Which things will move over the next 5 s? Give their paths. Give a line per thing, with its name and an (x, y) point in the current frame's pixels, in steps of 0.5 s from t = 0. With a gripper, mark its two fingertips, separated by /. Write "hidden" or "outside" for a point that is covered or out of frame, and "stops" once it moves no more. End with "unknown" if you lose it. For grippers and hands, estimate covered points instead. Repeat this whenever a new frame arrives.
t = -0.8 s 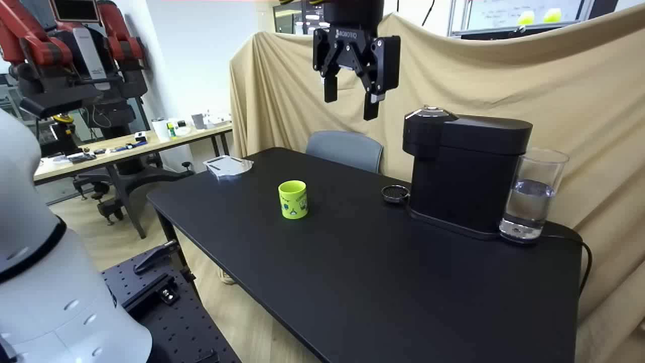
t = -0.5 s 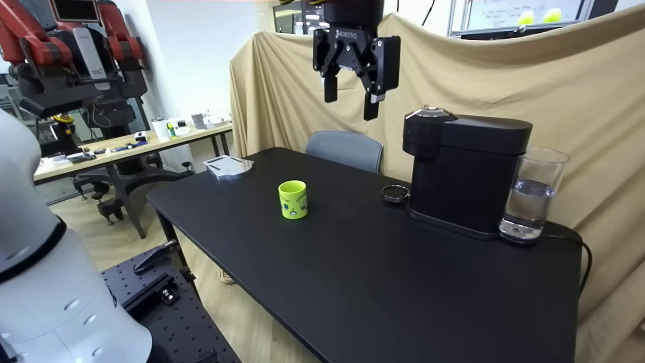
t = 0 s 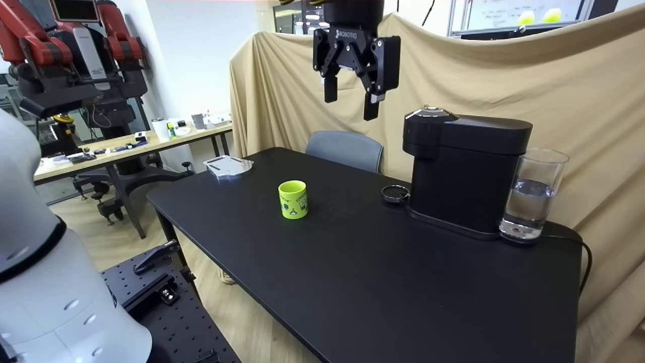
green patterned mug: (293, 200) (293, 200) (293, 200) (293, 200) (293, 200) (293, 200) (293, 200) (293, 200) (294, 200) (293, 203) (288, 212)
gripper: (370, 118)/(334, 102) (348, 135)/(315, 124) (330, 154)/(300, 151) (328, 163)/(297, 160) (314, 176)/(284, 175) (321, 176)/(293, 178) (320, 185)/(292, 187) (312, 195)/(297, 196) (308, 197)/(305, 197) stops

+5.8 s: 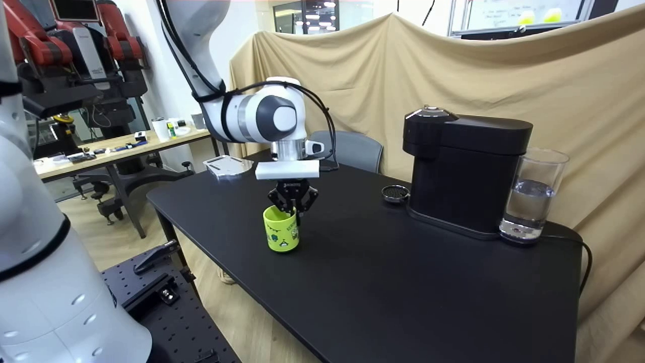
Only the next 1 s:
gripper: (299, 223)/(295, 223) (303, 225)/(291, 226) (309, 221)/(282, 221)

